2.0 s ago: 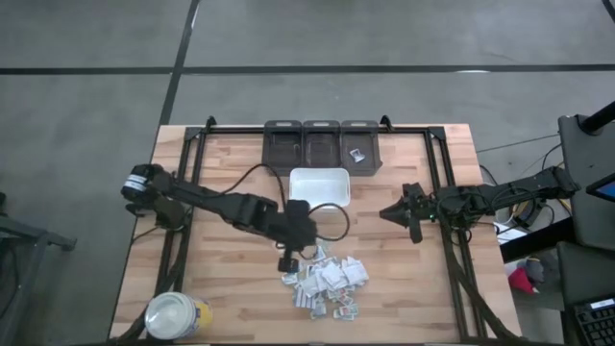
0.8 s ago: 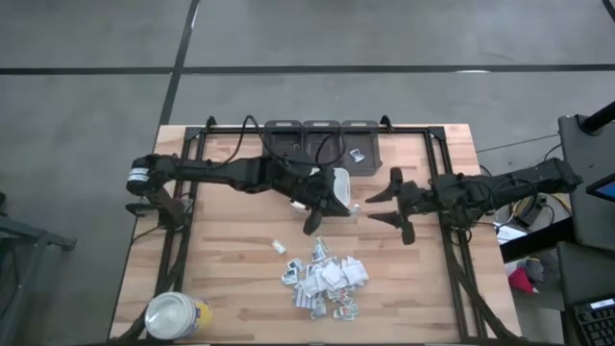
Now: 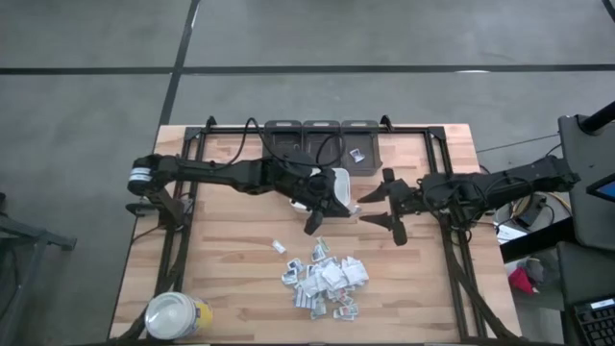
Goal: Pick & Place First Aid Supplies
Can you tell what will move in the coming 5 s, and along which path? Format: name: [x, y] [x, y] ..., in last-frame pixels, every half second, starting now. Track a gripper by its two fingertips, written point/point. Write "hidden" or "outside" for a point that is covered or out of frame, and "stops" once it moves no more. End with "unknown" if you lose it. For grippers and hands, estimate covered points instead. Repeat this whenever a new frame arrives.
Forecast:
robot's left gripper: [349, 214]/[349, 214] [349, 216]/[349, 216] [348, 216]/[348, 216] [347, 215]/[347, 215] [342, 215]/[342, 215] [341, 216]/[341, 216] [345, 214]/[345, 214] [345, 214]/[345, 214] [347, 213]/[347, 213] [347, 212]/[347, 212] [333, 192]/[332, 197]
robot's right gripper: [360, 218]/[358, 203] [354, 218]/[353, 205] [355, 214]/[355, 209] [357, 212]/[357, 212] [359, 211]/[359, 211] [359, 214]/[359, 210] [356, 217]/[355, 206] [355, 213]/[354, 205] [354, 212]/[353, 208] [354, 210]/[354, 210] [359, 198]/[359, 198]

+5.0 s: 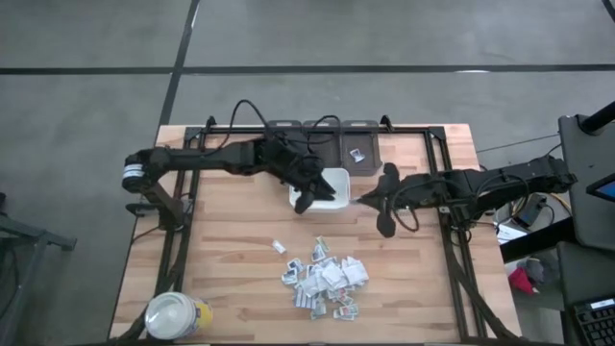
small white sachet: [355, 201] [364, 166] [367, 151] hidden hidden hidden hidden hidden hidden [349, 161] [349, 161]
robot's left gripper: [333, 192]/[332, 197] [313, 196]/[314, 201] [302, 195]/[303, 199] [282, 193]/[282, 197] [275, 191]/[276, 195] [272, 193]/[273, 198] [272, 194]/[273, 198] [272, 194]/[273, 199] [275, 197]/[275, 202] [272, 200]/[272, 205] [281, 224]/[282, 229]
robot's right gripper: [359, 198]/[359, 198] [365, 163]/[365, 163] [362, 149]/[362, 149] [350, 148]/[350, 148] [358, 156]/[358, 156] [355, 157]/[356, 156] [360, 153]/[363, 149] [367, 165]/[369, 162] [379, 191]/[380, 188] [387, 196]/[388, 193] [393, 198]/[393, 195]

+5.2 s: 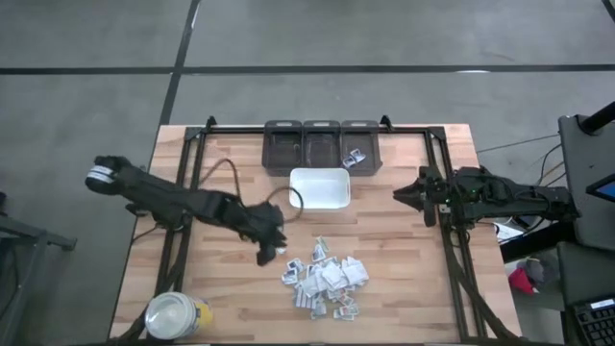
robot's left gripper: [286, 241]/[287, 247] [290, 268]/[291, 274] [285, 272]/[287, 277] [284, 272]/[287, 277] [285, 270]/[288, 275] [286, 271]/[289, 276] [285, 272]/[287, 276] [286, 273]/[286, 273] [285, 270]/[288, 275] [280, 269]/[284, 274] [273, 267]/[273, 267]

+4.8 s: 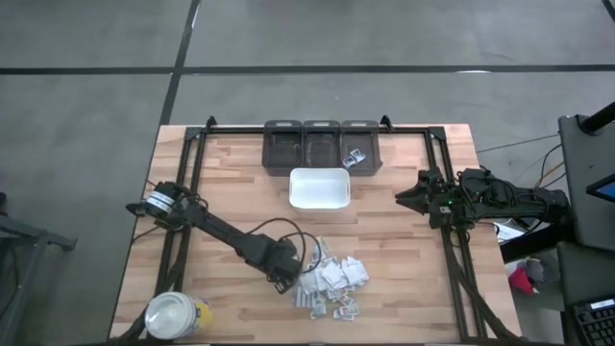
robot's left gripper: [273, 267]/[275, 269] [275, 267]/[275, 267] [274, 264]/[274, 264] [281, 267]/[281, 267] [311, 255]/[311, 255] [330, 212]/[330, 212] [339, 185]/[339, 185] [339, 183]/[339, 183] [340, 182]/[340, 182] stops
robot's right gripper: [396, 201]/[395, 198] [396, 202]/[395, 197] [396, 201]/[395, 198] [396, 202]/[395, 197] [395, 209]/[393, 205] [379, 216]/[376, 209] [359, 202]/[359, 194] [346, 191]/[349, 182] [346, 187]/[349, 178] stops

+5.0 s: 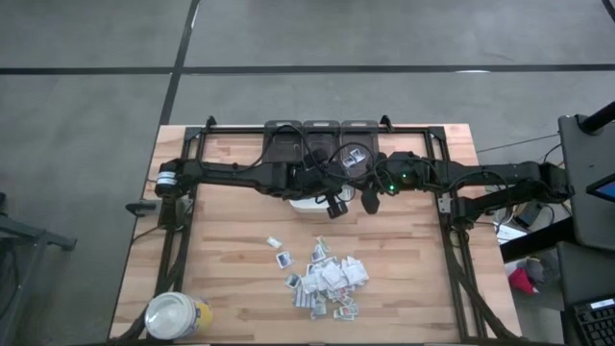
blue and white wipe packet: [349, 179] [356, 169] hidden hidden hidden hidden [365, 151] stops
robot's left gripper: [344, 179]/[344, 180] [324, 172]/[326, 176] [306, 175]/[308, 178] [280, 172]/[283, 175] [276, 174]/[279, 177] [277, 173]/[279, 176] [280, 179]/[282, 182] [287, 195]/[289, 198] [293, 218]/[294, 222] [290, 240]/[290, 244] [289, 256]/[288, 259]
robot's right gripper: [348, 183]/[348, 183] [359, 168]/[359, 168] [360, 144]/[360, 144] [349, 140]/[349, 140] [357, 147]/[357, 147] [354, 149]/[357, 146] [365, 143]/[368, 139] [386, 135]/[388, 132] [399, 145]/[401, 142] [402, 150]/[403, 147] [402, 158]/[404, 155]

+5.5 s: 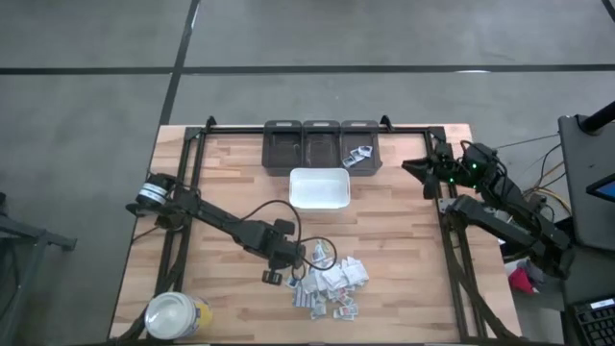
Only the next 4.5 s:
blue and white wipe packet: hidden hidden hidden [283, 259] [283, 259] [287, 260] hidden [347, 181] [348, 165] [347, 156]
robot's left gripper: [289, 256]/[288, 259] [291, 257]/[290, 261] [289, 253]/[288, 257] [289, 253]/[287, 256] [288, 256]/[288, 256] [298, 252]/[298, 252] [333, 211]/[333, 211] [343, 176]/[343, 176] [342, 159]/[342, 159] [339, 151]/[339, 151]
robot's right gripper: [401, 166]/[402, 164] [400, 170]/[400, 168] [400, 170]/[400, 168] [400, 170]/[400, 168] [400, 169]/[400, 167] [399, 173]/[399, 171] [397, 180]/[396, 179] [388, 181]/[387, 175] [367, 171]/[366, 163] [347, 164]/[347, 155]

